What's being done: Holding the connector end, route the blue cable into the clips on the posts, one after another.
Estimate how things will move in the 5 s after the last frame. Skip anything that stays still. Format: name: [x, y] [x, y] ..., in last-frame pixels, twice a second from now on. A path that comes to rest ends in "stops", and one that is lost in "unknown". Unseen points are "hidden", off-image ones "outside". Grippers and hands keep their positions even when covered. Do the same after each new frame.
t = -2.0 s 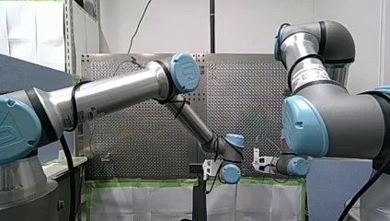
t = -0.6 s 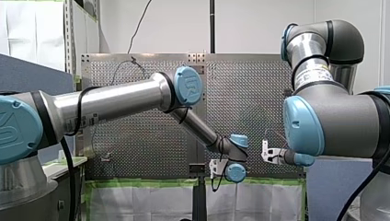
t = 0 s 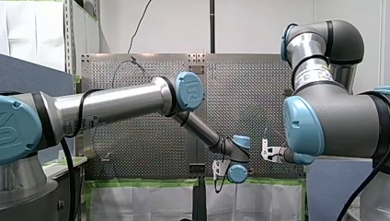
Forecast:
robot's left gripper: [241, 165] [242, 164] [243, 158] [239, 159] [242, 158] [240, 157] [237, 154] [231, 155] [235, 163] [235, 155] [232, 157]
robot's right gripper: [268, 155] [269, 156] [269, 156] [270, 156] [271, 155] [271, 155] [271, 153] [271, 151] [269, 148] [270, 145] [269, 150]

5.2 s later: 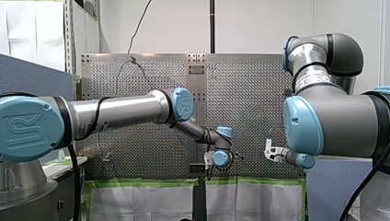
robot's left gripper: [232, 157] [230, 156] [229, 160] [233, 162] [234, 156] [236, 154] [238, 150] [237, 160] [240, 162] [241, 160] [243, 160]

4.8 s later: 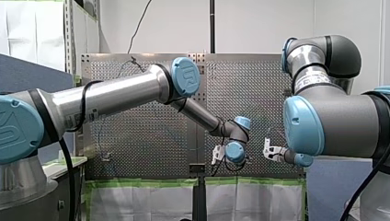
robot's left gripper: [243, 160] [245, 152] [234, 135] [219, 124] [214, 115] [208, 105] [203, 94] [194, 89] [186, 85] [177, 113] [175, 120]
robot's right gripper: [267, 152] [268, 152] [267, 153] [265, 153] [264, 153] [267, 154] [274, 156] [275, 147] [271, 139] [267, 138] [266, 137]

